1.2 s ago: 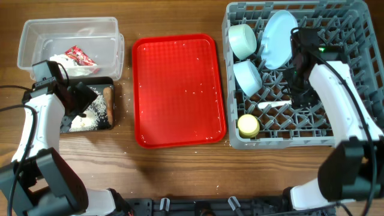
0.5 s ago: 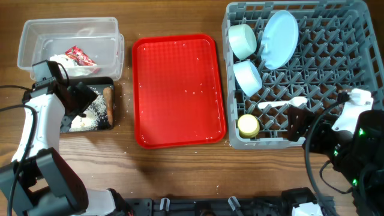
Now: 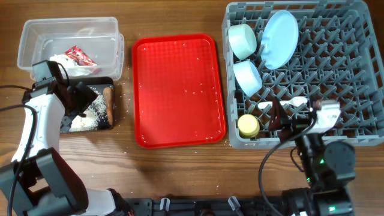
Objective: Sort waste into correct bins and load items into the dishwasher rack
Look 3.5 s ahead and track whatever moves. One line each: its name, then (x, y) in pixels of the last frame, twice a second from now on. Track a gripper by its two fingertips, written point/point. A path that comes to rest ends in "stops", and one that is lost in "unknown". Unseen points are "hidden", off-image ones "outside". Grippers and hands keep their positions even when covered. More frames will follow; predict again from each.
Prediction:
robot's left gripper: (71, 121)/(91, 99) (71, 121)/(91, 99) (71, 121)/(91, 99) (74, 128)/(95, 106) (90, 153)/(113, 134) (80, 125)/(108, 112) (82, 119)/(110, 109) (85, 120)/(113, 110)
robot's right gripper: (275, 97)/(310, 95) (277, 108)/(308, 109) stops

